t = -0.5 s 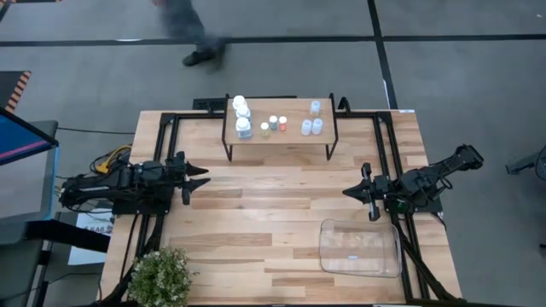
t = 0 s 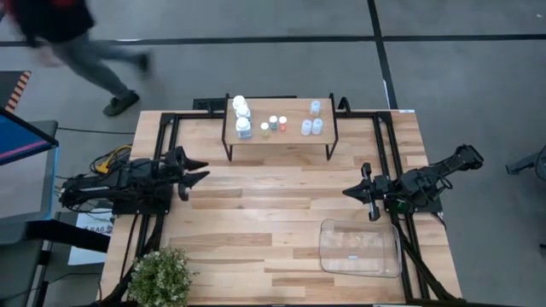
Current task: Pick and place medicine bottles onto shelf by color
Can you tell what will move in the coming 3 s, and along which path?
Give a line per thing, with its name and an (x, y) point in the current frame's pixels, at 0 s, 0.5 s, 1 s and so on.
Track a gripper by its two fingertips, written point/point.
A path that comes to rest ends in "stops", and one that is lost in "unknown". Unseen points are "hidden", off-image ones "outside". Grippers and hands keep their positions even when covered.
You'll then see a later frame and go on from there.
robot's left gripper: (210, 166)/(211, 173) (214, 167)/(214, 174) (216, 175)/(216, 182) stops

